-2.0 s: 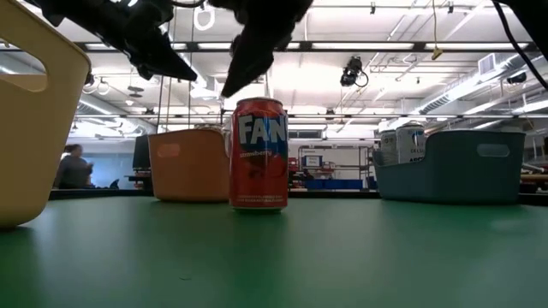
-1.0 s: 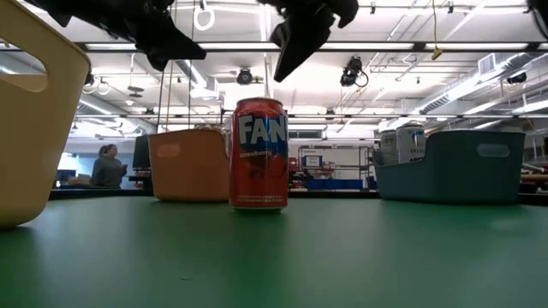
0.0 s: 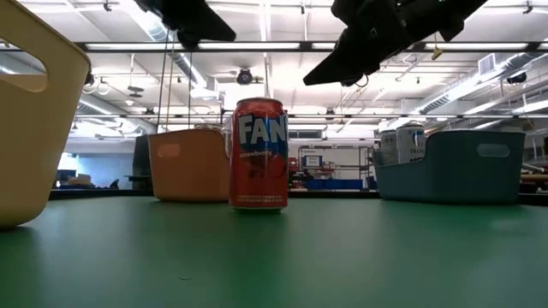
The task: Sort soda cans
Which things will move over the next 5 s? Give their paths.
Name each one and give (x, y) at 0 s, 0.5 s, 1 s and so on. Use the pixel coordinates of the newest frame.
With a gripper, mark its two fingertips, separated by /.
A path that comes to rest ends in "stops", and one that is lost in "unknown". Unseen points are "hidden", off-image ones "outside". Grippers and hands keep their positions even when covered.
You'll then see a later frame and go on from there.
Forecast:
robot's left gripper: (235, 38)/(235, 37) (269, 54)/(269, 48) (278, 66)/(283, 47) (272, 84)/(275, 53) (263, 116)/(266, 90) (259, 118)/(262, 92) (256, 122)/(261, 92) (255, 114)/(258, 82) (250, 120)/(255, 89) (258, 129)/(264, 98) (264, 129)/(272, 98)
robot's right gripper: (306, 81)/(306, 81) (308, 93)/(308, 93) (309, 95)/(309, 95) (313, 92)/(313, 92) (314, 90)/(314, 90) (314, 91)/(314, 91) (314, 91)/(314, 91) (315, 92)/(315, 92) (315, 92)/(315, 92) (318, 96)/(318, 96) (338, 97)/(338, 97)

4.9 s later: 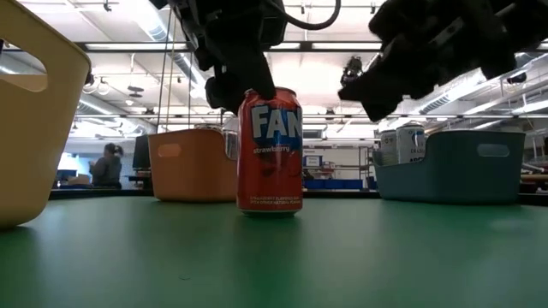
red Fanta can: (270, 151) (260, 151) (254, 151) (245, 145) (230, 114) (196, 60) (122, 2) hidden hidden hidden hidden
robot's left gripper: (264, 127)/(271, 96) (263, 135)/(266, 106) (266, 148)/(271, 121) (274, 168)/(277, 147) (263, 132)/(262, 115) (229, 79)/(225, 64) outside outside outside outside outside
robot's right gripper: (343, 94)/(343, 94) (295, 130)/(295, 130) (291, 130)/(291, 130) (287, 127)/(287, 127) (288, 128)/(288, 128) (294, 139)/(294, 139) (294, 143)/(294, 143) (292, 144)/(292, 144) stops

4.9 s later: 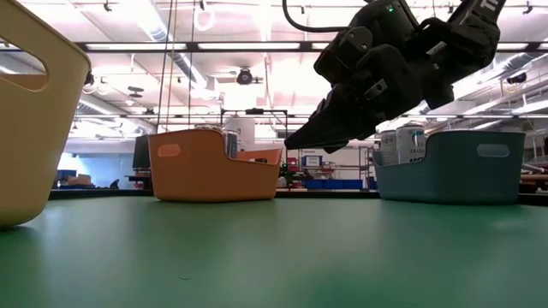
robot's left gripper: outside outside outside outside outside outside (95, 32)/(100, 20) (214, 61)/(212, 60) (290, 74)/(290, 74) (298, 76)/(298, 76) (300, 75)/(300, 75)
robot's right gripper: (290, 143)/(290, 143) (291, 146)/(291, 146) (291, 146)/(291, 146) (291, 146)/(291, 146) (291, 146)/(291, 146) (291, 146)/(290, 146) (301, 111)/(300, 112) (361, 62)/(352, 72) (460, 4)/(434, 35) outside outside

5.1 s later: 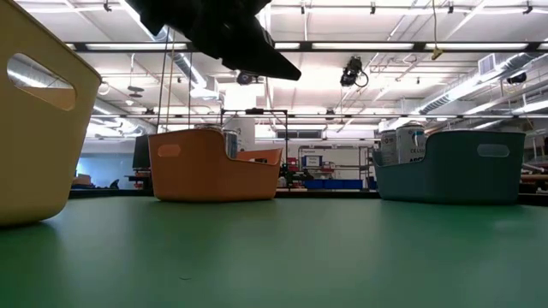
white Celsius Arctic can: hidden hidden hidden hidden hidden (384, 95) (401, 103) (417, 112) (429, 128) (441, 144) (444, 154)
robot's left gripper: (300, 76)/(299, 76) (299, 80)/(299, 80) (297, 84)/(297, 84) (296, 87)/(296, 87) (277, 59)/(277, 59) (265, 66)/(265, 66) (261, 72)/(261, 71) stops
robot's right gripper: outside outside outside outside (457, 2)/(436, 28) (383, 67)/(385, 75) (392, 75)/(398, 81) (418, 81)/(424, 88) (449, 107)/(454, 111) (448, 130)/(455, 131) (436, 135)/(443, 136)

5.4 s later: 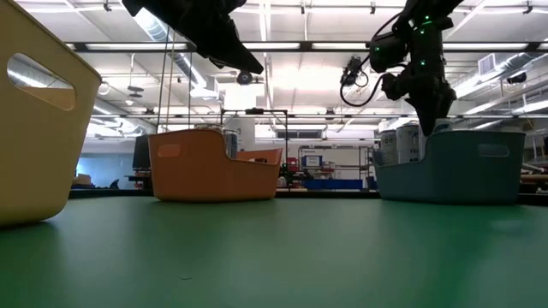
slim silver and blue can: hidden hidden hidden hidden hidden hidden hidden hidden hidden (373, 127) (326, 152)
robot's left gripper: (262, 71)/(262, 71) (262, 71)/(262, 71) (262, 72)/(261, 71) (261, 72)/(261, 72) (260, 74)/(260, 73) (258, 76)/(258, 76) (258, 76)/(258, 76) (257, 77)/(257, 77) (257, 76)/(257, 76) (251, 62)/(250, 62) (230, 52)/(230, 52)
robot's right gripper: (428, 134)/(435, 135) (422, 134)/(432, 135) (431, 133)/(439, 134) (429, 103)/(437, 107) (436, 60)/(432, 75) outside outside outside outside/(535, 120) (384, 112)/(381, 116) (325, 130)/(323, 132)

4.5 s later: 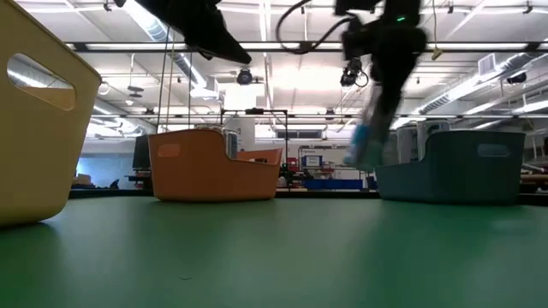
slim silver and blue can: (373, 127) (326, 152) (316, 161) (310, 163) stops
robot's left gripper: (251, 62)/(250, 62) (230, 52)/(230, 52) (226, 52)/(226, 52) (226, 52)/(226, 52) (228, 48)/(228, 48) (229, 47)/(229, 46) (235, 31)/(235, 31) (261, 40)/(261, 39) (296, 83)/(302, 75) (301, 114)/(309, 104) (294, 118)/(301, 116)
robot's right gripper: (384, 112)/(381, 116) (325, 130)/(323, 132) (322, 151)/(319, 152) (306, 154)/(303, 154) (308, 150)/(305, 150) (312, 92)/(311, 94) (332, 82)/(332, 82) (336, 97)/(336, 97) (335, 95)/(336, 95) (329, 118)/(330, 120) (322, 142)/(324, 143)

